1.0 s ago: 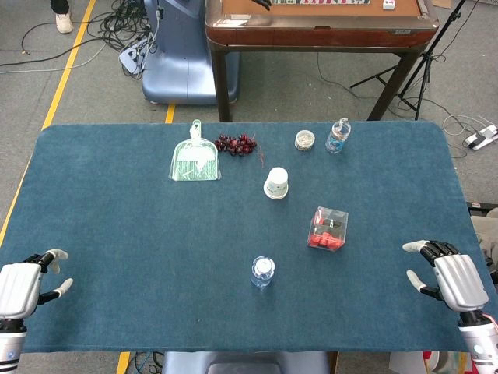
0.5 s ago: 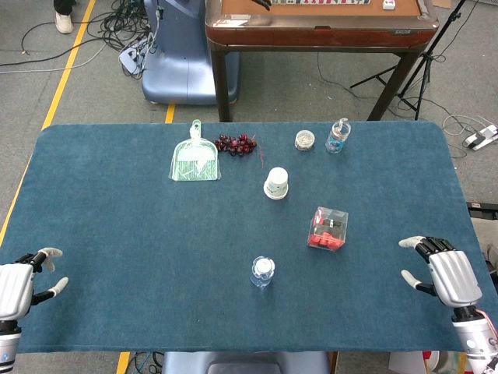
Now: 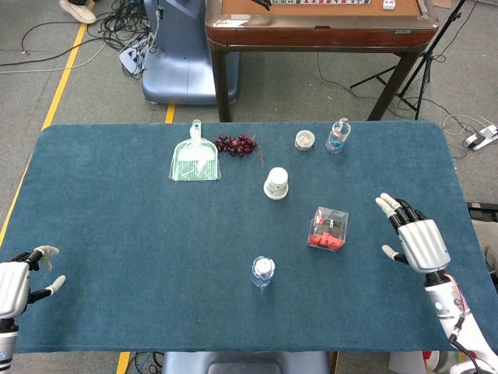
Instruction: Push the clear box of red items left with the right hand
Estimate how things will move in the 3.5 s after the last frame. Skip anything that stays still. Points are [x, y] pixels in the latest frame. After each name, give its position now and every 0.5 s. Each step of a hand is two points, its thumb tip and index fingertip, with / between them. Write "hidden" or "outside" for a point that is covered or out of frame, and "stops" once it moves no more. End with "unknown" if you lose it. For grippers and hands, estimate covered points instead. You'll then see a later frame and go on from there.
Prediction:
clear box of red items: [328, 229] [328, 229] [324, 228] [307, 228] [285, 226] [274, 224] stops
left hand: [64, 277]/[58, 252] [61, 277]/[54, 252] [58, 277]/[52, 252] [58, 277]/[51, 252] [57, 277]/[50, 252] [54, 277]/[47, 252] [52, 277]/[46, 252] [57, 279]/[51, 252]
right hand: [384, 247]/[377, 199] [361, 231]/[348, 185] [342, 227]/[324, 185] [324, 226]/[306, 189] [302, 228]/[285, 192] [291, 232]/[272, 193] [307, 241]/[287, 198] [366, 259]/[352, 209]

